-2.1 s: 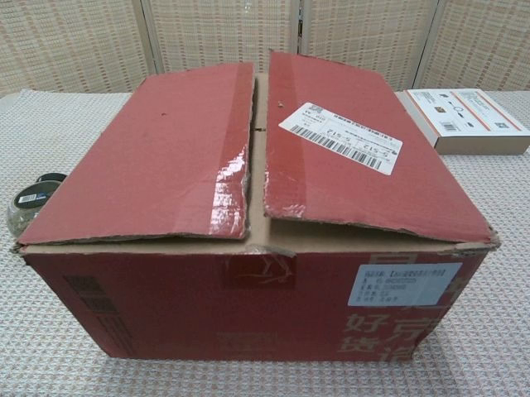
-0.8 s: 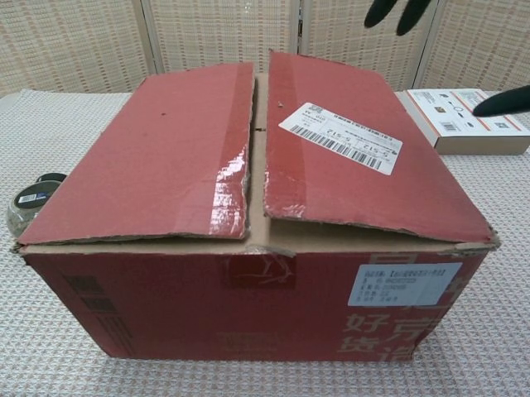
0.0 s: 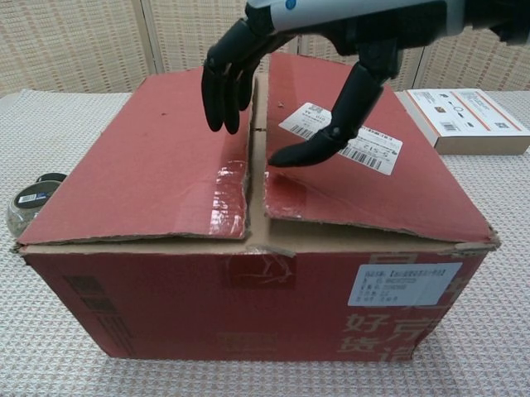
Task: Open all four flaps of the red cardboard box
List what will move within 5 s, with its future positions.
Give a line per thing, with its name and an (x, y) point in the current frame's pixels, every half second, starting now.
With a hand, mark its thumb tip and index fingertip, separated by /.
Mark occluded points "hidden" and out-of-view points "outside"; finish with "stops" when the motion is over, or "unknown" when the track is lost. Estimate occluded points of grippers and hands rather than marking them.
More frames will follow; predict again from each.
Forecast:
red cardboard box: (258, 208) (258, 208) (258, 208) (258, 208) (271, 208) (287, 209) stops
left robot hand: outside outside outside outside outside outside outside (61, 98)/(135, 10) (154, 57)/(222, 50) (275, 48)/(315, 110) (310, 107)/(304, 144)
right robot hand: (270, 161)/(214, 129) (268, 200)/(219, 170) (279, 198)/(232, 146) (275, 202)/(239, 147) (291, 212)/(259, 157) (390, 120)/(358, 80) outside outside outside outside outside

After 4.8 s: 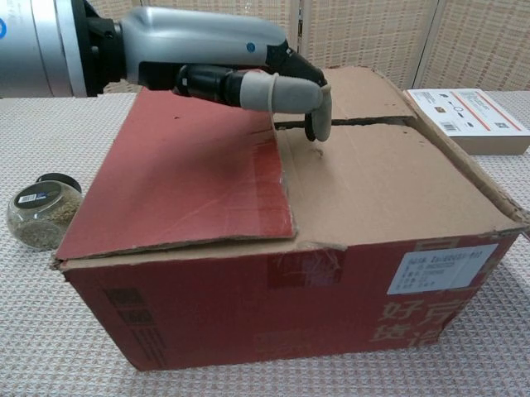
red cardboard box: (289, 209) (287, 210) (271, 212) (265, 213) stops
left robot hand: (320, 97)/(323, 139) (296, 122)/(277, 151) (205, 58)/(189, 67) outside outside (0, 54)/(30, 0) (0, 80)/(49, 21) (0, 98)/(53, 36) (0, 101)/(45, 38) (0, 89)/(33, 25) (0, 85)/(32, 20)
right robot hand: outside outside outside outside outside outside (404, 107)/(353, 1) (359, 120)/(317, 15) (338, 84)/(307, 8) outside outside

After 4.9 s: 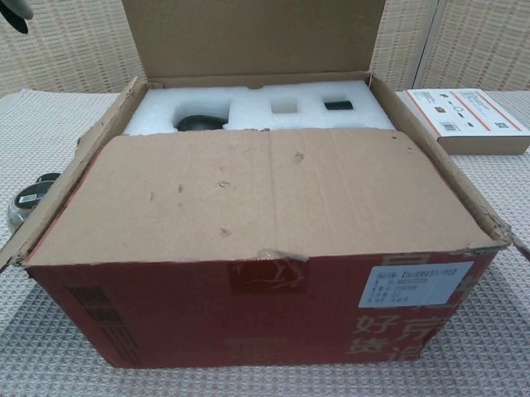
left robot hand: (0, 83)/(31, 17) (0, 95)/(36, 31) (0, 91)/(66, 28) (0, 87)/(82, 24) (0, 97)/(48, 33) (0, 109)/(36, 48) (0, 114)/(33, 54) (0, 116)/(31, 55) (0, 108)/(34, 47) outside outside
right robot hand: outside outside outside (447, 71)/(388, 11) (425, 140)/(345, 47) (401, 164)/(317, 75) (396, 173)/(312, 87) (392, 178)/(309, 92) (405, 130)/(320, 50) outside outside

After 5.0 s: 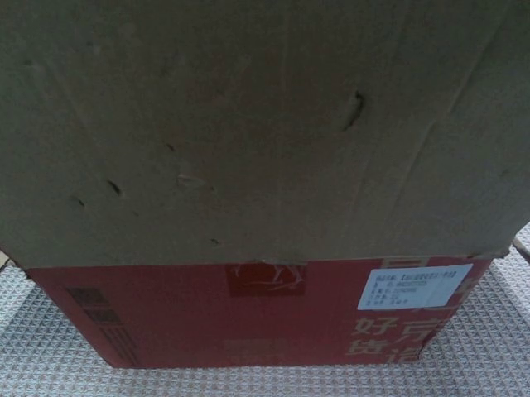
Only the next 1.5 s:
left robot hand: outside (0, 83)/(27, 22) (0, 93)/(18, 31) outside

